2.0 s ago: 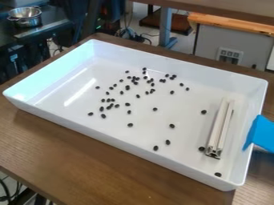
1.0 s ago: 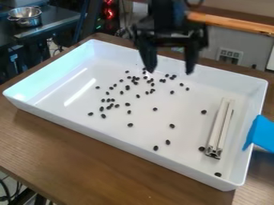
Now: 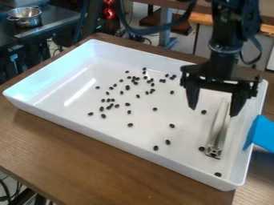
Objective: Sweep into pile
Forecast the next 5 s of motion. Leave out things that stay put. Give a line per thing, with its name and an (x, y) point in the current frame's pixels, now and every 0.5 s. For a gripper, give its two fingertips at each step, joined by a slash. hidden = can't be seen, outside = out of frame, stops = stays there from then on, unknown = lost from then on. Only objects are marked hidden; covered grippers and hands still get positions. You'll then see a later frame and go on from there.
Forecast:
aluminum extrusion bar: (220, 128) (219, 128) (206, 121) (171, 105) (116, 89) (73, 63) (113, 52) (182, 82) (239, 115) (247, 128) (240, 133)
black beans: (138, 96) (138, 96) (137, 96) (134, 95) (120, 92) (102, 89) stops
black robot gripper: (193, 109)/(232, 116) (201, 122)/(231, 129) (195, 123)/(215, 127) (161, 107)/(178, 110) (107, 89)/(121, 92) (64, 63)/(79, 66) (106, 50)/(121, 53) (171, 83)/(191, 83) (226, 116)/(250, 117) (235, 129)/(259, 132) (228, 133)/(252, 137)

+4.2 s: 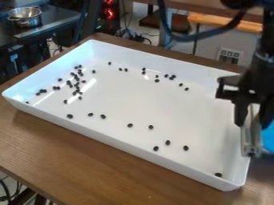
aluminum extrusion bar: (251, 125) (244, 130) (237, 134) (230, 139) (224, 141) (219, 144) (220, 151) (215, 148) (164, 130) (101, 105) (108, 91)
black beans: (101, 89) (101, 89) (101, 89) (101, 89) (101, 89) (101, 89) (101, 89) (102, 89) (99, 89) (93, 86) (92, 86)
black robot gripper: (239, 126)/(263, 128) (232, 130)/(256, 134) (226, 135)/(249, 139) (219, 139)/(242, 144) (212, 140)/(234, 146) (207, 142)/(228, 148) (208, 149)/(229, 157) (204, 147)/(225, 154) (154, 128)/(172, 135) (92, 100)/(108, 106) (98, 87)/(114, 92)

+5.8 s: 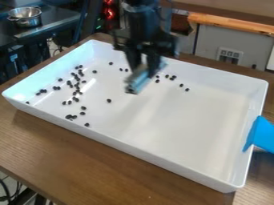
aluminum extrusion bar: (146, 75) (170, 86) (194, 96) (176, 90) (158, 83) (113, 65) (118, 65) (141, 72) (196, 99) (205, 101) (187, 97)
black beans: (92, 86) (92, 86) (92, 86) (93, 85) (93, 84) (89, 83) (87, 82) stops
black robot gripper: (135, 73)/(151, 77) (160, 85)/(176, 89) (184, 96)/(200, 101) (167, 90)/(182, 94) (149, 83)/(164, 86) (105, 65)/(120, 67) (110, 63)/(125, 66) (131, 68)/(147, 72) (186, 95)/(202, 101) (195, 97)/(211, 104) (177, 93)/(191, 99)

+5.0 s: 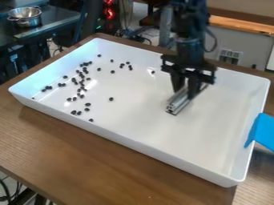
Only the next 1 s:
aluminum extrusion bar: (187, 97) (146, 87) (106, 77)
black beans: (86, 82) (85, 79) (85, 76)
white plastic tray: (146, 105) (149, 103) (152, 101)
black robot gripper: (177, 93)/(191, 99) (137, 83)/(151, 88) (97, 74)/(110, 78)

